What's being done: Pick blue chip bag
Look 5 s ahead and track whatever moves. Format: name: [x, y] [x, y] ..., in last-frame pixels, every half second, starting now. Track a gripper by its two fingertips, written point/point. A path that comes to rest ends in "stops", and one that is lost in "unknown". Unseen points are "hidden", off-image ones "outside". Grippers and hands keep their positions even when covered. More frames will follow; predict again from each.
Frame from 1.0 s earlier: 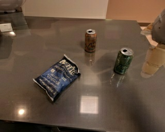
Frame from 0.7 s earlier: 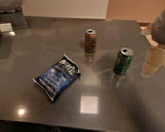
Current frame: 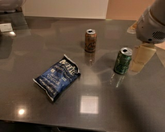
robot gripper: [134, 73]/[129, 31] [114, 72]/[109, 33] [98, 71]/[91, 36] [90, 71]/[82, 39] [87, 72]/[79, 41] [84, 73]/[77, 43] [79, 75]/[73, 48] [74, 78]/[68, 53] [70, 81]/[66, 57] [68, 79]/[64, 61] [65, 76]/[63, 66]

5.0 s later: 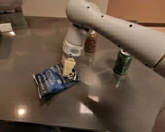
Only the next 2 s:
blue chip bag: [56, 79] [56, 77] [55, 77] [54, 77] [55, 72]
robot gripper: [65, 76]/[63, 66] [64, 72]/[63, 68] [64, 71]/[63, 68] [64, 68]/[63, 65] [65, 62]/[64, 60]

